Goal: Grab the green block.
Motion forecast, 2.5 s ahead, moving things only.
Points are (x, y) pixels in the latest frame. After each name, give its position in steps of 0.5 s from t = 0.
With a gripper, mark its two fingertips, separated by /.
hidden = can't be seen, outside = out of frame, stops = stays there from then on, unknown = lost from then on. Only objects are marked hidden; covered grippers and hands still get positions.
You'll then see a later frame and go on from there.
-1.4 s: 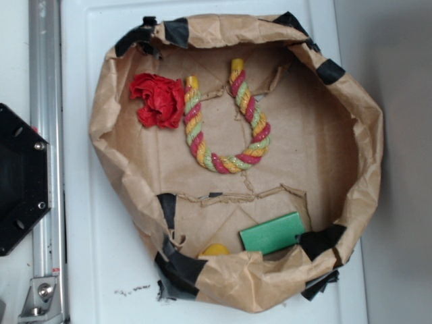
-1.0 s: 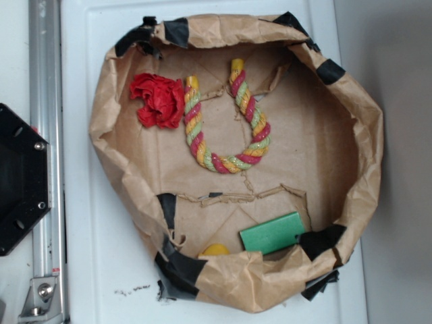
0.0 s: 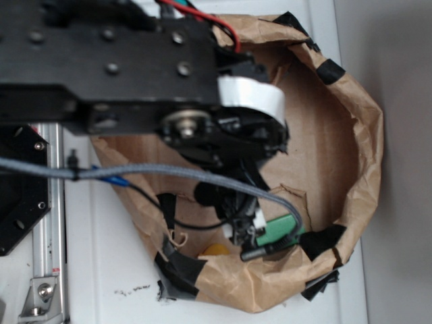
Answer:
green block: (273, 234) (273, 234) (273, 234) (273, 234) hidden (255, 184)
black robot gripper: (227, 189)/(216, 108) (256, 209)/(246, 133) (281, 238)/(271, 176) (277, 248)/(270, 211) (258, 240)/(252, 207) (255, 210)/(250, 174)

